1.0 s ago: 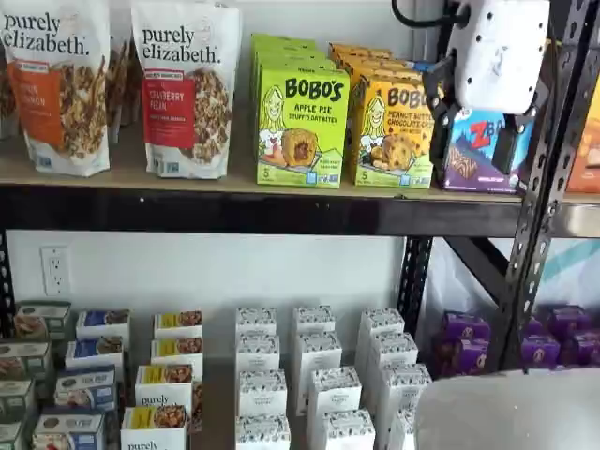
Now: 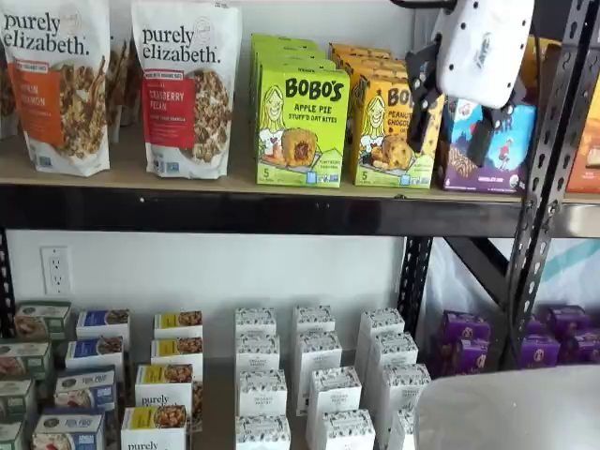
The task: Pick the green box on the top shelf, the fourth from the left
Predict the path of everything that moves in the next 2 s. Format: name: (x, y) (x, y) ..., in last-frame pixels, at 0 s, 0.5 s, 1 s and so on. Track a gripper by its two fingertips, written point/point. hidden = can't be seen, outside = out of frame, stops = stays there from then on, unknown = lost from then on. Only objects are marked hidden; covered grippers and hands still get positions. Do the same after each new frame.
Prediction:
white robot gripper with black fingers: (413, 151)/(474, 164) (391, 131)/(451, 144) (369, 111)/(428, 125) (347, 93)/(404, 108) (327, 87)/(382, 101)

